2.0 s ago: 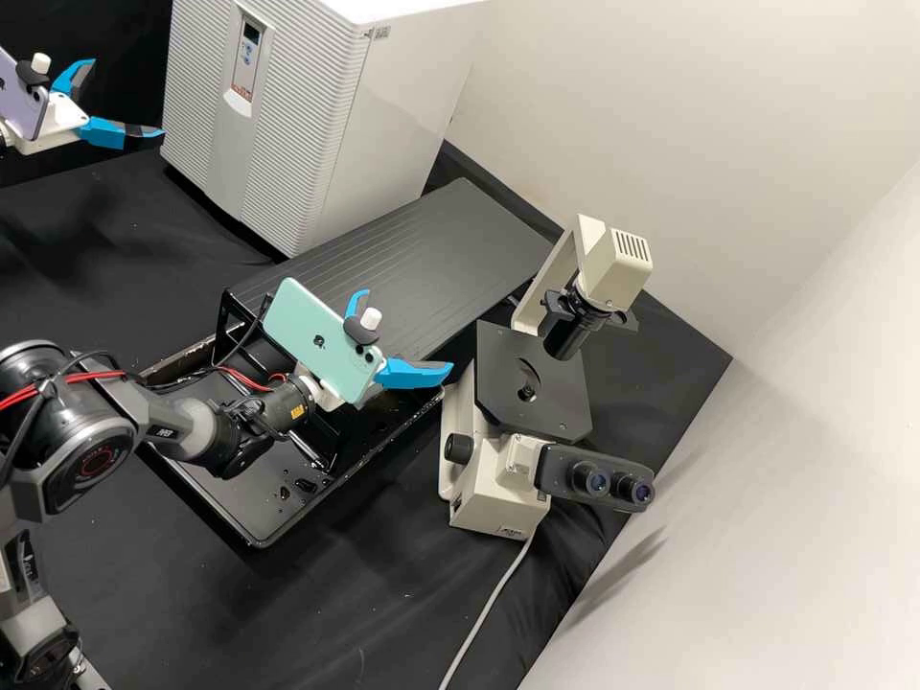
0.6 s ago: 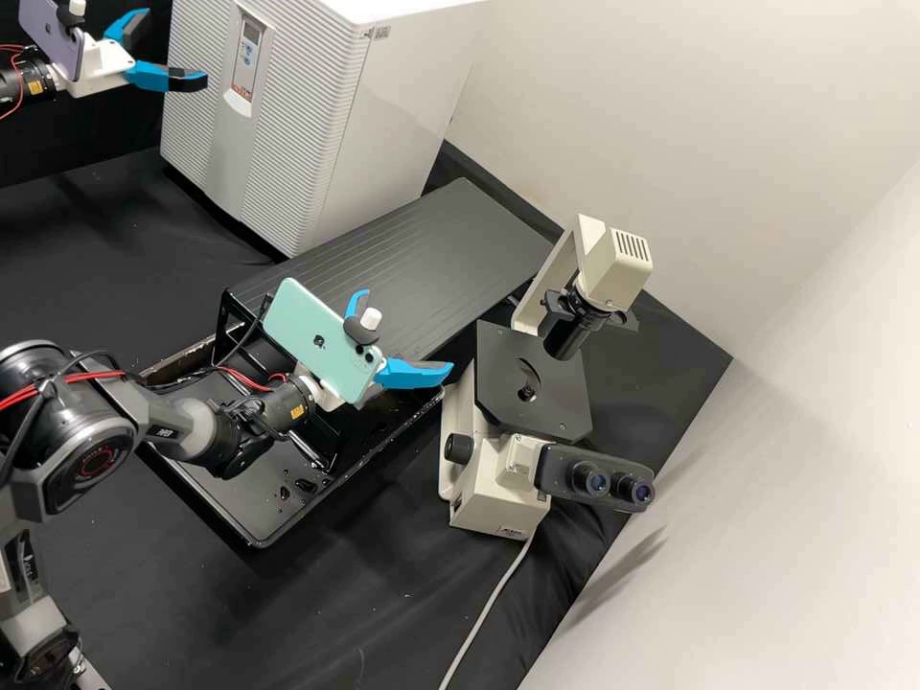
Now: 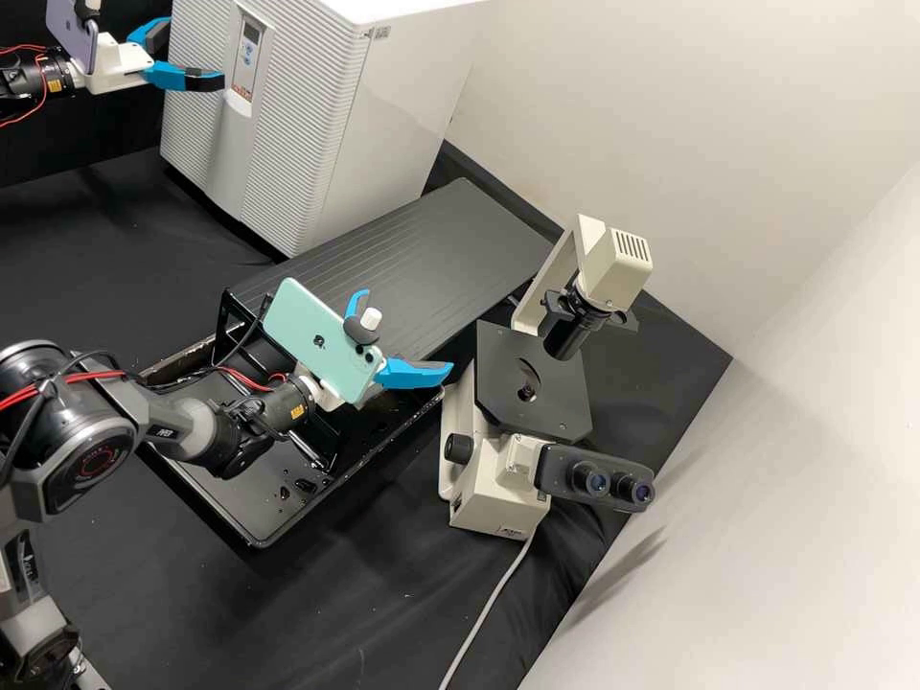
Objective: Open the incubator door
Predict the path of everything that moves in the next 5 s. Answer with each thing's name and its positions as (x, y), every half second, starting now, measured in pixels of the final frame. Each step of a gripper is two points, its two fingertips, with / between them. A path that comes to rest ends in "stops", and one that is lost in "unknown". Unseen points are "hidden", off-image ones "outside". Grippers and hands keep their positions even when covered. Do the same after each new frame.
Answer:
left gripper: (171, 19)/(224, 79) (161, 16)/(215, 76) (167, 19)/(215, 84) (148, 41)/(189, 108) (110, 60)/(151, 122) (85, 30)/(136, 61) (60, 0)/(121, 0) (66, 0)/(126, 0) (134, 30)/(180, 89) (147, 39)/(187, 102) (158, 38)/(201, 101)

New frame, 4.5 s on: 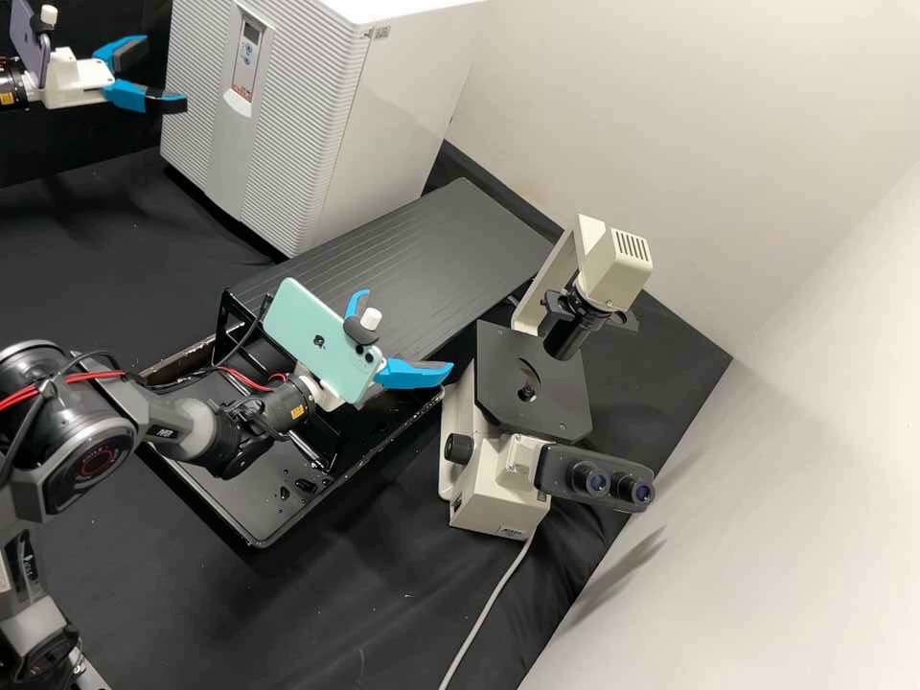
left gripper: (147, 39)/(187, 102) (158, 38)/(201, 101) (169, 38)/(216, 101) (171, 36)/(216, 100) (171, 38)/(213, 100) (170, 42)/(212, 100) (170, 45)/(207, 95) (170, 46)/(202, 87) (172, 44)/(195, 75) (175, 42)/(187, 64) (174, 45)/(182, 62)

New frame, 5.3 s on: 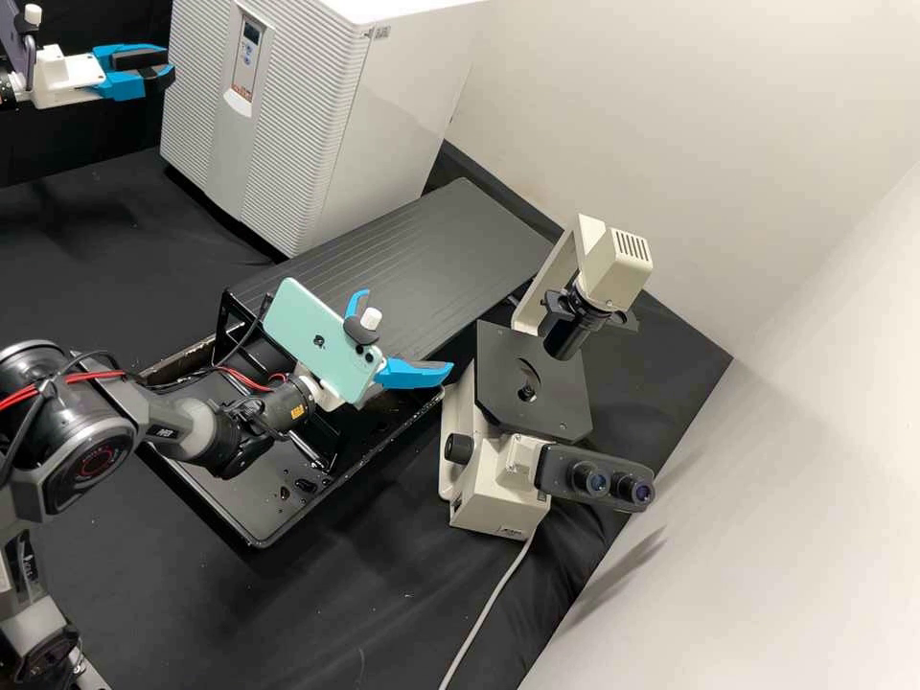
left gripper: (167, 53)/(175, 70) (154, 50)/(172, 79) (149, 40)/(183, 82) (151, 34)/(195, 85) (164, 37)/(208, 94) (171, 42)/(214, 99) (170, 45)/(214, 101) stops

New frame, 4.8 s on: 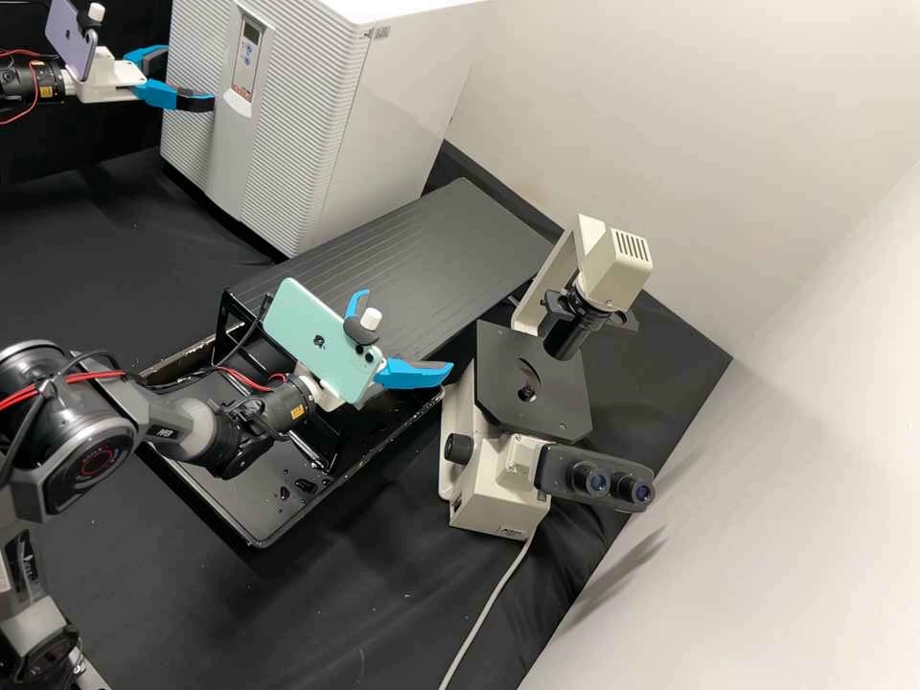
left gripper: (171, 49)/(214, 101) (172, 51)/(214, 100) (172, 53)/(214, 99) (172, 53)/(214, 99) (171, 53)/(213, 99) (165, 55)/(206, 98) (160, 56)/(198, 96) (155, 57)/(194, 95) (150, 60)/(186, 95) (142, 63)/(177, 96) (131, 69)/(166, 99)

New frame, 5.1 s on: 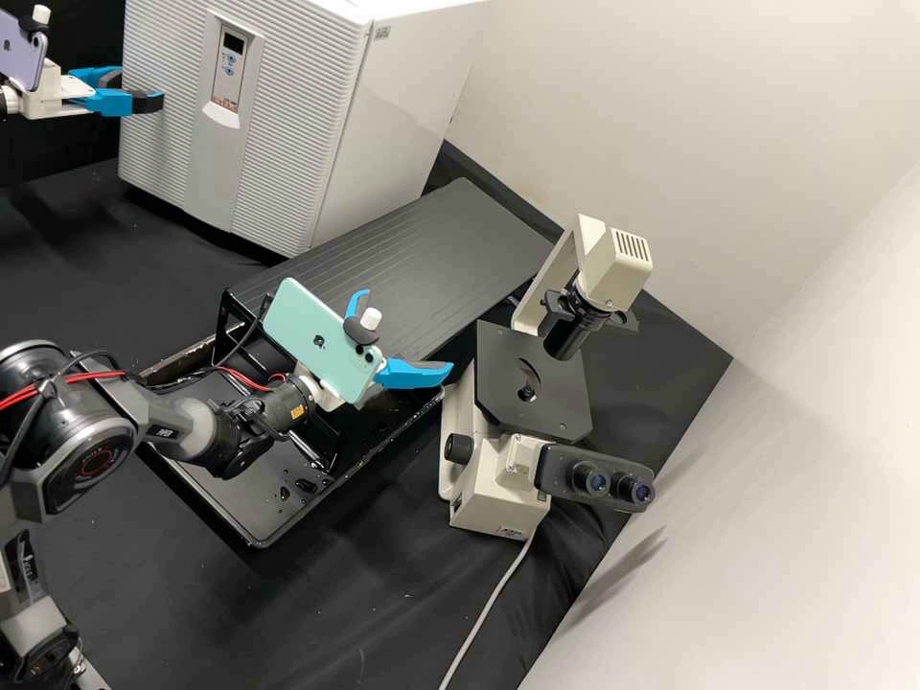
white incubator door: (233, 114) (231, 114) (230, 114) (230, 115) (229, 115) (227, 115) (224, 117) (221, 120) (222, 129) (240, 151) (263, 172)
left gripper: (129, 70)/(164, 99) (125, 73)/(158, 101) (122, 76)/(153, 102) (119, 78)/(148, 103) (116, 81)/(142, 103) (112, 84)/(135, 106) (103, 95)/(120, 115) (94, 108)/(110, 130) (92, 140)/(101, 164) (94, 242)/(87, 266) (57, 330)/(39, 361)

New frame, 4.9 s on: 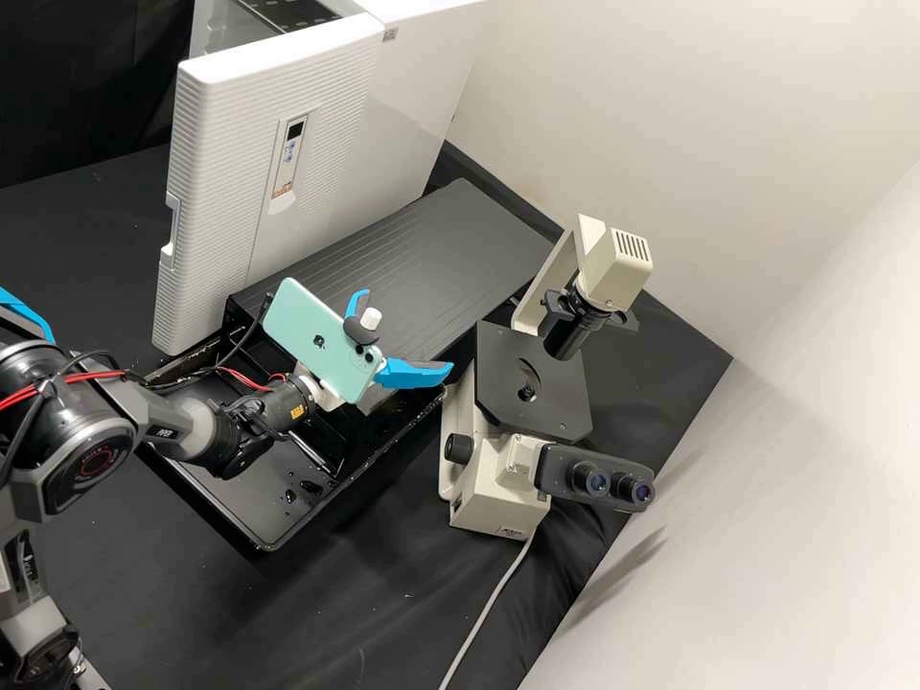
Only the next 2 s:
left gripper: (56, 342)/(36, 371) (60, 283)/(49, 323) (64, 223)/(63, 276) (68, 164)/(76, 229) (45, 87)/(90, 167)

